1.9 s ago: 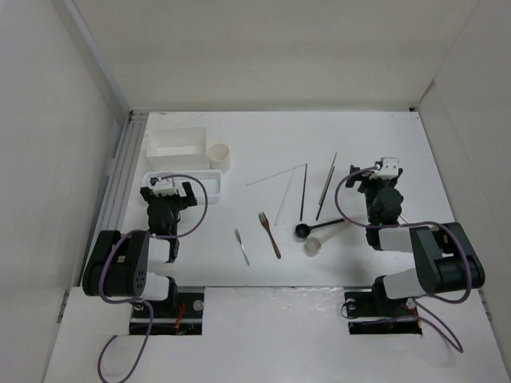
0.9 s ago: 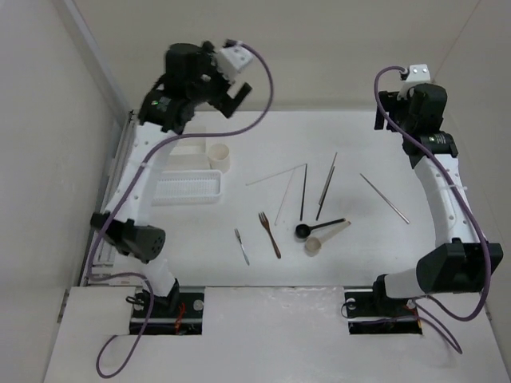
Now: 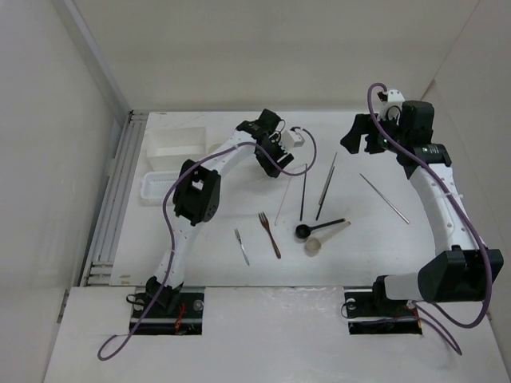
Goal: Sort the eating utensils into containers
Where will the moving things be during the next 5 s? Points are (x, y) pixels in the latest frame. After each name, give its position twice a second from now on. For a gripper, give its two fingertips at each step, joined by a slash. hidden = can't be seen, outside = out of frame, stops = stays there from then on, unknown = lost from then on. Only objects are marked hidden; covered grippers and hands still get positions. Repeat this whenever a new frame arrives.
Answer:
white chopstick: (275, 175) (274, 172) (273, 172) (264, 153) (225, 164) (178, 183) (182, 188) stops
silver chopstick: (384, 199) (384, 199) (384, 199) (384, 199) (384, 199) (384, 199) (384, 199) (384, 199) (384, 199) (382, 197) (382, 186)
robot's left gripper: (271, 165)/(278, 177) (273, 173)/(275, 176) (272, 173)/(273, 174) (266, 155)/(267, 156) (193, 171)/(193, 172) (179, 179)/(179, 181) (185, 179)/(186, 185) (185, 161)/(188, 173) (180, 135)/(189, 146) (176, 127)/(187, 136) (175, 111)/(198, 130)
robot's right gripper: (341, 141)/(364, 138) (341, 141)/(364, 137) (342, 140)/(365, 137) (340, 137)/(362, 134) (317, 136)/(337, 132) (302, 127)/(323, 122) (315, 130)/(338, 129) (366, 174)/(391, 179) (372, 191)/(392, 189) (381, 193)/(381, 193) (382, 182)/(382, 182)

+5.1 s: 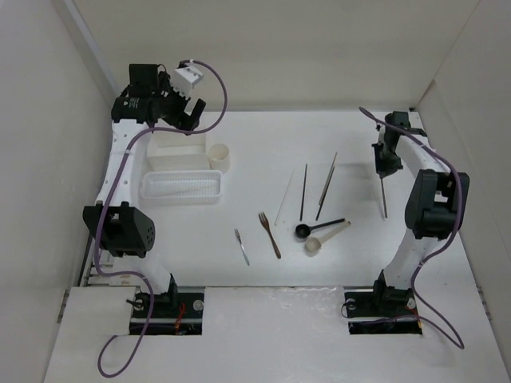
silver chopstick: (382, 182) (361, 148) (288, 131) (271, 121) (240, 122) (201, 157) (184, 179) (184, 183) stops
robot's left gripper: (175, 105)/(199, 124) (224, 119)/(240, 138) (264, 122)/(277, 140) (264, 127)/(274, 138) (256, 135)/(257, 136) (187, 171)/(187, 173) (182, 180)/(182, 181) (177, 181)/(177, 184) (175, 180)/(175, 186) (185, 176)/(186, 186) (192, 183)/(193, 190)
robot's right gripper: (382, 177)/(382, 177) (362, 141)/(362, 141) (280, 117)/(280, 117) (272, 114)/(272, 114) (268, 116)/(273, 116) (299, 123)/(307, 124) (302, 120)/(309, 121) (304, 121)/(311, 123) stops

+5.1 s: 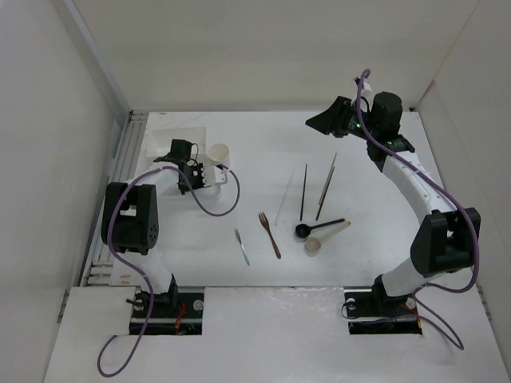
black chopstick: (325, 193) (325, 193) (325, 193) (325, 193) (325, 193) (325, 193) (325, 193) (327, 193) (330, 194) (317, 152) (280, 124)
robot's left gripper: (193, 185)/(194, 187) (193, 176)/(195, 182) (194, 172)/(195, 178) (186, 159)/(190, 165) (139, 135)/(171, 139) (139, 141)/(170, 139) (139, 141)/(170, 138) (137, 140)/(168, 136) (141, 138)/(172, 137) (209, 121)/(232, 136) (252, 124)/(263, 142)
robot's right gripper: (306, 121)/(314, 122) (307, 123)/(315, 124) (308, 123)/(316, 124) (327, 135)/(338, 140) (326, 181)/(332, 183) (325, 192)/(328, 193) (326, 194)/(328, 195) (327, 192)/(327, 192) (333, 192)/(333, 192) (342, 152)/(342, 152) (283, 111)/(283, 111)

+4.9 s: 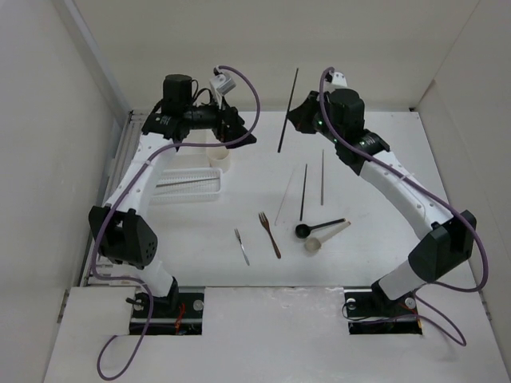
black chopstick: (288, 110) (258, 161) (259, 163) (269, 166) (269, 166) (268, 166) (265, 155) (191, 167) (166, 182) (180, 185) (184, 186)
robot's left gripper: (246, 122)/(257, 139) (253, 117)/(267, 135) (226, 146)/(245, 164) (255, 144)/(274, 159) (263, 152)/(277, 163) (269, 166)/(270, 167) (267, 161)/(268, 162) (202, 162)/(202, 164) (172, 176)/(172, 178) (184, 179)/(184, 180) (184, 171)/(185, 183)
robot's right gripper: (289, 113)/(289, 113) (272, 113)/(272, 113) (296, 131)/(301, 133) (317, 134)/(322, 135) (335, 131)/(341, 133) (345, 123)/(353, 125) (349, 122)/(357, 123) (338, 126)/(344, 128) (333, 117)/(340, 118) (335, 116)/(341, 118) (334, 113)/(346, 117)

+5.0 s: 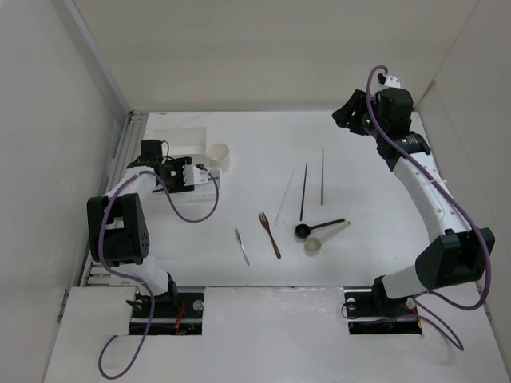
silver chopstick: (323, 177) (323, 177) (323, 177) (326, 178) (310, 147) (279, 117) (253, 113) (239, 113) (214, 138) (184, 174) (183, 180)
robot's left gripper: (184, 170)/(185, 184) (174, 145)/(180, 159) (154, 121)/(175, 131) (156, 128)/(179, 138) (206, 139)/(222, 156) (245, 130)/(253, 150) (247, 123)/(257, 141) (250, 131)/(251, 132) (173, 169)/(174, 171) (170, 176)/(170, 178) (171, 181)/(171, 182)
robot's right gripper: (333, 113)/(347, 118) (328, 152)/(336, 154) (320, 174)/(328, 175) (325, 176)/(325, 176) (328, 139)/(328, 139) (257, 111)/(257, 111) (248, 113)/(248, 113) (246, 114)/(246, 114) (285, 116)/(294, 114) (287, 114)/(296, 112) (289, 115)/(298, 113)

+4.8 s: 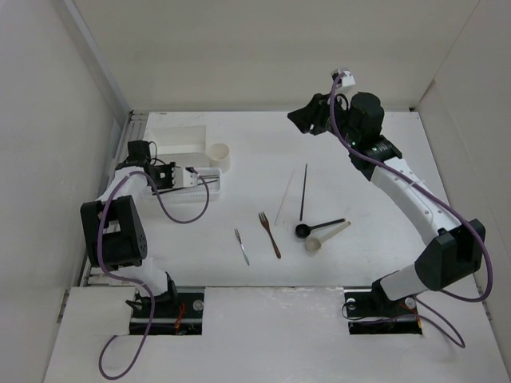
black chopstick: (303, 192) (303, 192) (303, 192) (303, 192) (303, 192) (309, 180) (300, 147) (264, 110) stops
robot's left gripper: (170, 178)/(171, 180) (171, 180)/(171, 183) (168, 161)/(170, 171) (122, 97)/(153, 110) (125, 102)/(157, 105) (144, 107)/(174, 114) (218, 124)/(234, 143) (252, 122)/(262, 139) (254, 117)/(264, 134) (235, 119)/(245, 141) (256, 128)/(260, 146)
robot's right gripper: (288, 114)/(297, 111) (289, 116)/(298, 114) (292, 123)/(305, 122) (298, 188)/(312, 187) (301, 192)/(307, 191) (309, 190)/(309, 190) (314, 140)/(314, 140) (263, 113)/(263, 113) stops

